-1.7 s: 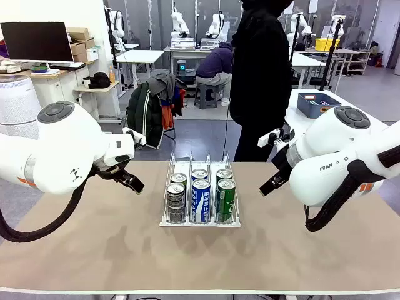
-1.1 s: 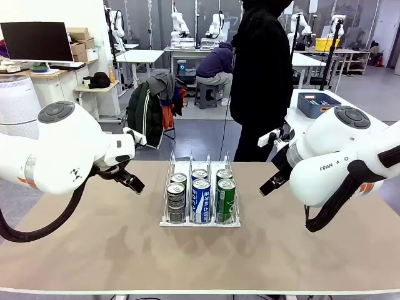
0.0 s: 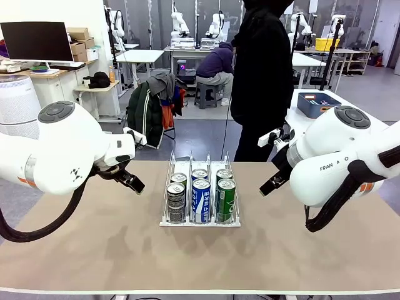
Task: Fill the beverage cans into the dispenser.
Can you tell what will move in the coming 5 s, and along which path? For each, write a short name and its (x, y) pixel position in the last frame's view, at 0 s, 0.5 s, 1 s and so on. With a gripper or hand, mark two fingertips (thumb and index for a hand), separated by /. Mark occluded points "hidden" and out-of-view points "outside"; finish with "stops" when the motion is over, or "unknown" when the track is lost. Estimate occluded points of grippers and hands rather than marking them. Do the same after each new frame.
robot's left gripper: (140, 192)/(120, 180) (141, 200)/(123, 187) (120, 171)/(109, 158) (115, 161)/(106, 148) (115, 159)/(106, 146) (105, 143)/(100, 130) (91, 116)/(86, 102) (86, 107)/(80, 93) stops
robot's right gripper: (282, 182)/(263, 195) (275, 182)/(256, 193) (288, 146)/(272, 154) (295, 131)/(280, 137) (294, 129)/(279, 137) (309, 109)/(294, 114) (327, 81)/(313, 84) (344, 57)/(329, 59) (343, 57)/(328, 59) (346, 52)/(332, 53) (363, 22)/(350, 22)

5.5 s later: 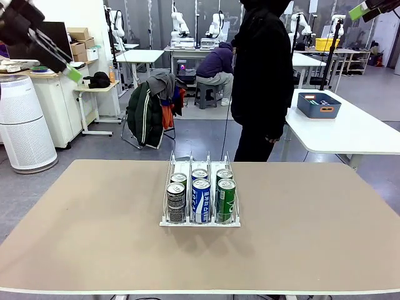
robot's left gripper: (80, 82)/(72, 66) (77, 60)/(67, 44) (77, 54)/(66, 40) (84, 34)/(72, 25) (83, 33)/(71, 24) (83, 34)/(71, 25) (83, 34)/(71, 25) (77, 38)/(69, 30) (72, 39)/(66, 27) stops
robot's right gripper: (363, 20)/(350, 18) (364, 18)/(351, 16) (364, 18)/(351, 16) (364, 18)/(351, 16) (364, 18)/(351, 16) (364, 18)/(351, 16) (365, 18)/(352, 16) (365, 18)/(352, 16) (365, 18)/(352, 16) (365, 18)/(352, 16) (374, 17)/(364, 14)

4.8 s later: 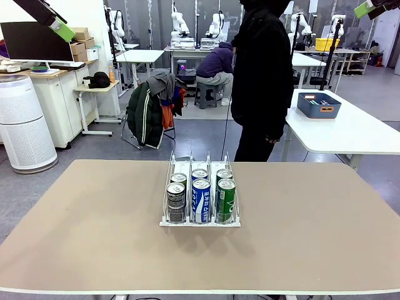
blue plastic bin with orange trim: (319, 105) (319, 105) (319, 105) (319, 105) (319, 105) (319, 105) (319, 105) (319, 105) (319, 105) (319, 101) (317, 87)
hand on the left: (278, 139)/(274, 142) (278, 139)/(274, 142) (278, 139)/(274, 142) (278, 139)/(274, 142) (278, 139)/(274, 142) (278, 139)/(274, 142) (278, 140)/(274, 142) (278, 140)/(273, 142) outside (325, 100)/(323, 109) (321, 85)/(319, 93)
robot's right gripper: (369, 17)/(356, 15) (377, 15)/(371, 12) (378, 17)/(373, 16) (378, 20)/(373, 20) (376, 19)/(369, 21) stops

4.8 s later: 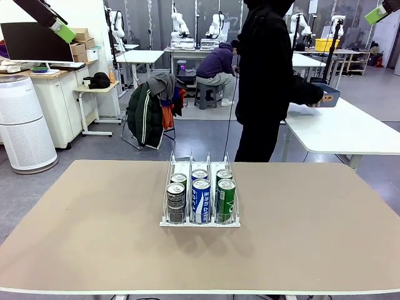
blue plastic bin with orange trim: (319, 94) (312, 77) (303, 80) (293, 84) (255, 90) (219, 93) (211, 104) (212, 101) (209, 104) stops
hand on the left: (325, 93)/(323, 102) (314, 73)/(314, 81) (295, 77)/(294, 86) (276, 82)/(273, 91) (226, 81)/(228, 91) (187, 81)/(185, 92) (178, 93)/(174, 102) (177, 90)/(174, 102) (176, 93)/(171, 109) (192, 96)/(187, 105) (200, 93)/(194, 98)
hand on the right: outside outside outside (297, 71)/(304, 76) (272, 78)/(282, 87) (246, 80)/(255, 98) (240, 91)/(249, 109) (240, 88)/(251, 106) (239, 88)/(249, 107) (237, 88)/(247, 108) (237, 88)/(246, 108)

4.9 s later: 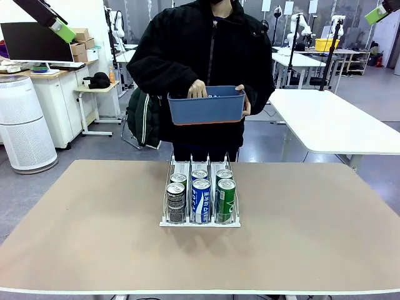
blue plastic bin with orange trim: (206, 105) (209, 101) (211, 97) (210, 97) (210, 97) (208, 99) (209, 100) (208, 102) stops
blue beverage can: (204, 102) (172, 79) (145, 63) (138, 73) (132, 82) (127, 89) (125, 89) (124, 89) stops
hand on the left: (206, 97)/(199, 101) (179, 77)/(171, 87) (156, 62)/(148, 77) (151, 70)/(141, 87) (145, 78)/(135, 97) (142, 84)/(130, 103) (141, 84)/(129, 104) (140, 84)/(127, 104) (139, 85)/(126, 104) stops
robot's left gripper: (72, 39)/(66, 27) (72, 39)/(66, 27) (72, 39)/(66, 27) (72, 39)/(66, 27) (72, 39)/(66, 27) (72, 39)/(66, 27) (72, 39)/(66, 27) (73, 40)/(67, 29) (89, 38)/(76, 30) (106, 51)/(93, 46) (112, 59)/(99, 55)

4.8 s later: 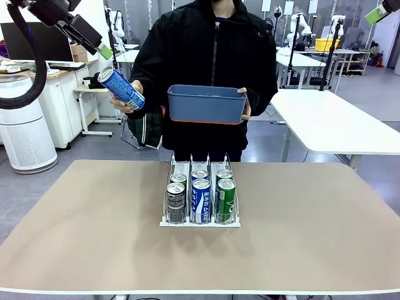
robot's left gripper: (110, 56)/(97, 52) (114, 65)/(101, 60) (117, 75)/(103, 70) (119, 83)/(105, 78) (119, 83)/(105, 77) (121, 84)/(108, 79) (120, 83)/(110, 79) stops

